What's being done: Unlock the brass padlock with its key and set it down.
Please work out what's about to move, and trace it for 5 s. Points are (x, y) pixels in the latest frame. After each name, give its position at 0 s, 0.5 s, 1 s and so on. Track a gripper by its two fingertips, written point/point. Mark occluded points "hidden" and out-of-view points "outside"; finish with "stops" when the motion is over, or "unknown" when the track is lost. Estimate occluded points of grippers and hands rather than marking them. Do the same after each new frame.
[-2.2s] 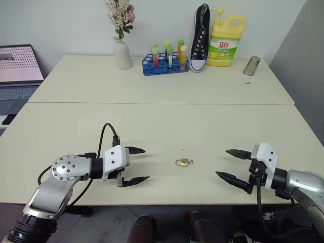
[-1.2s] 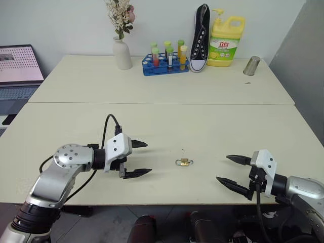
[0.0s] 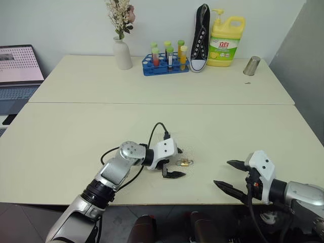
brass padlock: (183, 162) (184, 163) (179, 153) (169, 139) (167, 141) stops
small silver key: (191, 162) (192, 163) (187, 152) (179, 138) (177, 141) stops
left gripper: (183, 152)/(186, 174) (186, 157)/(188, 171) (182, 149)/(183, 157) (173, 133)/(172, 143) (172, 135)/(170, 145) stops
right gripper: (226, 162)/(213, 181) (226, 160)/(213, 179) (221, 153)/(209, 173) (206, 140)/(197, 160) (188, 133)/(180, 151) (177, 136)/(173, 148) (176, 141)/(176, 143) (177, 141)/(177, 144) (177, 142)/(177, 145) (176, 141)/(176, 143) (178, 139)/(176, 144)

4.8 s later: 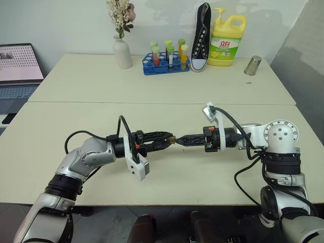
brass padlock: (169, 140) (171, 145) (172, 143) (172, 144) (172, 144) (176, 141) (174, 141) (174, 141) (175, 140) (176, 139) (178, 145)
left gripper: (173, 134)/(172, 143) (175, 139)/(174, 148) (176, 137)/(173, 147) (174, 135)/(173, 151) (173, 134)/(173, 155) (161, 119)/(162, 121) (172, 132)/(173, 134) (173, 142)/(173, 144) (172, 142)/(173, 144) (174, 136)/(174, 138) (167, 138)/(167, 151)
right gripper: (176, 140)/(176, 142) (182, 138)/(177, 147) (174, 137)/(170, 149) (175, 139)/(172, 148) (175, 141)/(173, 146) (179, 138)/(178, 144) (178, 138)/(176, 144) (178, 138)/(176, 144) (178, 138)/(177, 144) (178, 138)/(177, 144) (180, 144)/(178, 149)

